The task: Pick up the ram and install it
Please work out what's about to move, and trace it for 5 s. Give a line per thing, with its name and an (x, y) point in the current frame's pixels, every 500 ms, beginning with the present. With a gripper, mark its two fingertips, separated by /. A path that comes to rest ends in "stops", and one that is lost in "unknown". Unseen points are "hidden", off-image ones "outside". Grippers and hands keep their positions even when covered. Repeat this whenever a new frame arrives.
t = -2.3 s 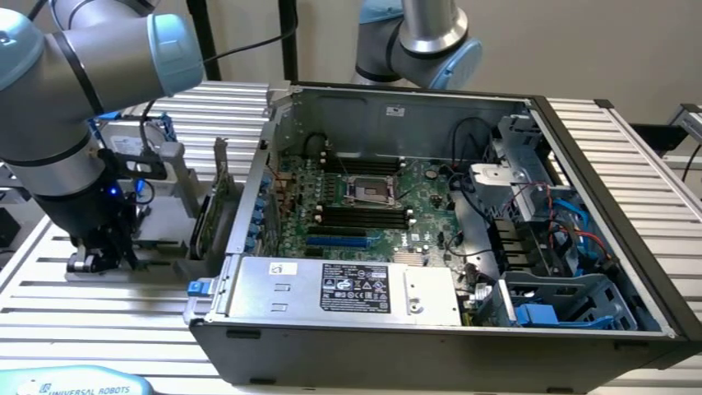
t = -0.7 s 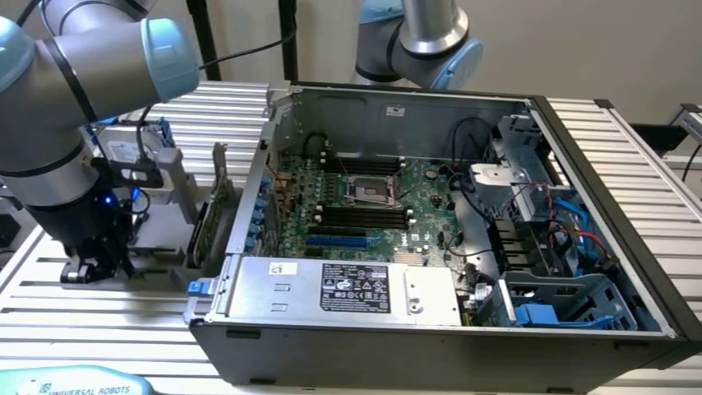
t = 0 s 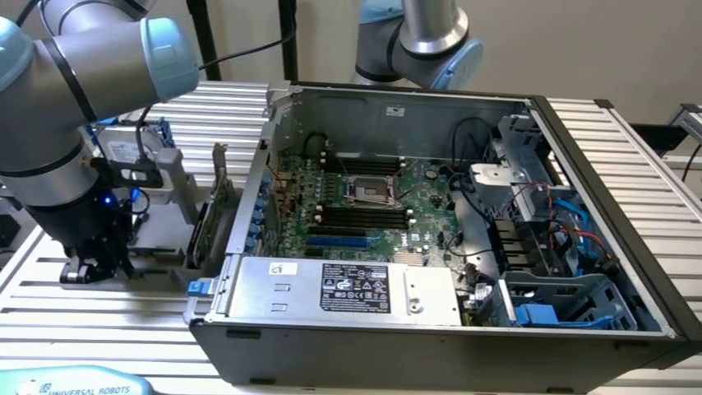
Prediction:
green RAM stick: (121, 272) (117, 266) (113, 258) (107, 248) (102, 239) (98, 228) (95, 215) (94, 202) (95, 187) (106, 176) (121, 166)
gripper: (123, 274)/(122, 276) (120, 270)/(119, 272) (114, 261)/(113, 263) (107, 250)/(106, 252) (103, 238)/(101, 241) (101, 226)/(99, 229) (100, 213)/(99, 216) (101, 200)/(100, 202) (104, 185)/(103, 187) (115, 171)/(114, 174) (134, 163)/(132, 165)

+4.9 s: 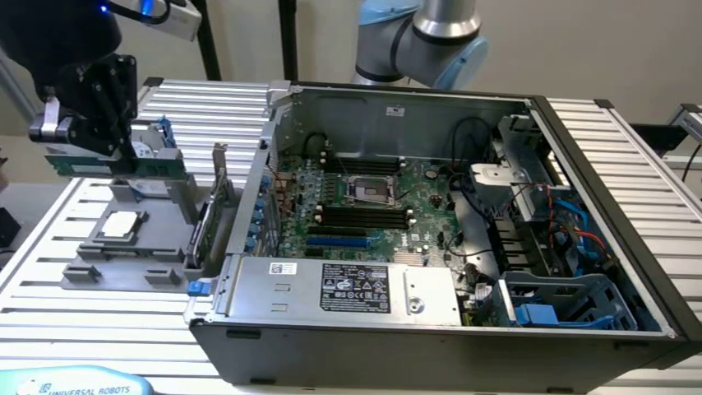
green RAM stick: (116, 167) (138, 162) (161, 158) (185, 154) (208, 152) (231, 150) (254, 148) (277, 147) (299, 145) (316, 144) (329, 141)
gripper: (129, 164)/(128, 166) (151, 158)/(150, 160) (174, 154)/(173, 156) (198, 151)/(197, 153) (221, 149)/(221, 151) (244, 148)/(244, 150) (266, 146)/(266, 148) (288, 145)/(288, 147) (309, 144)/(309, 146) (326, 142)/(326, 144) (337, 140)/(337, 142)

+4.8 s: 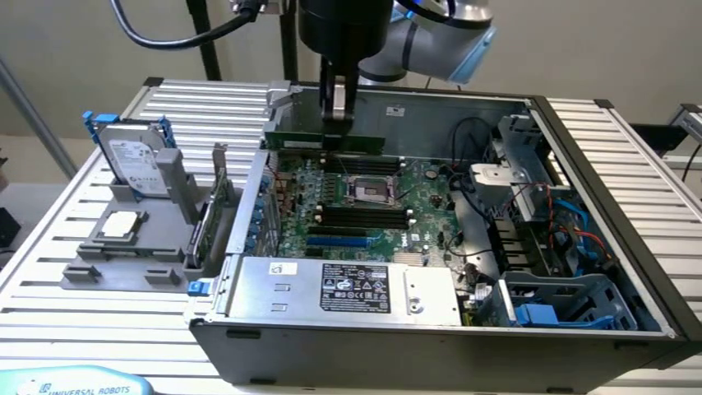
green RAM stick: (325, 143) (336, 140) (346, 138) (356, 138) (362, 140) (367, 142) (372, 143) (377, 145) (377, 145) (376, 149) (375, 155)
gripper: (333, 141)/(333, 143) (343, 138)/(343, 140) (352, 136)/(352, 138) (362, 138)/(362, 140) (373, 142)/(374, 144) (381, 144)/(381, 146) (382, 144)/(382, 146) (382, 144)/(382, 146) (382, 144)/(382, 146) (381, 148)/(382, 150) (380, 154)/(380, 156)

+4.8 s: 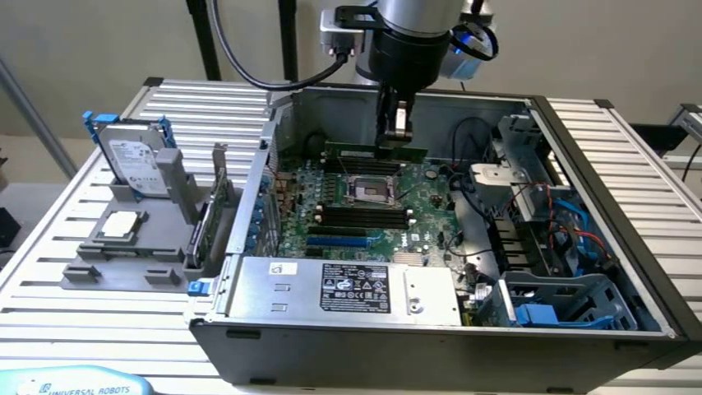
green RAM stick: (375, 153) (374, 158) (372, 163) (371, 168) (370, 173) (369, 178) (368, 183) (368, 188) (366, 193) (365, 197) (364, 201)
gripper: (381, 152)/(381, 154) (379, 157)/(379, 159) (377, 162)/(378, 164) (375, 167)/(376, 169) (374, 172)/(374, 174) (373, 177)/(373, 179) (372, 181)/(372, 183) (371, 186)/(371, 188) (371, 190)/(371, 192) (370, 195)/(370, 197) (369, 199)/(369, 201)

